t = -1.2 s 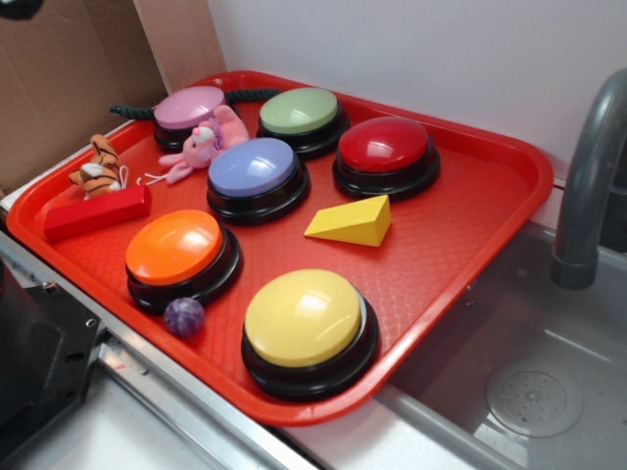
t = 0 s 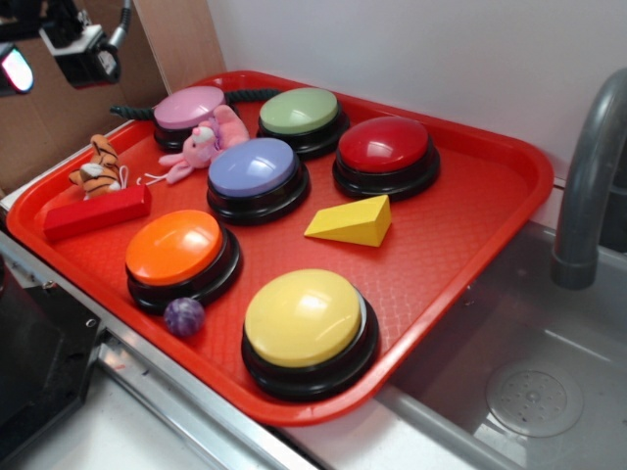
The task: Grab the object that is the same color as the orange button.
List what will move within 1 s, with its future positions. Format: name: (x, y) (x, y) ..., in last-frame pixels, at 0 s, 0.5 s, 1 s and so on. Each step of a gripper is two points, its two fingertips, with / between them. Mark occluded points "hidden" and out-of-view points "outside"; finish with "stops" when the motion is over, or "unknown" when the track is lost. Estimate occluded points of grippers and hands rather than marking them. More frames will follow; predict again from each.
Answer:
robot's right gripper: (23, 86)/(94, 79) (40, 144)/(106, 124) (78, 192)/(136, 169)

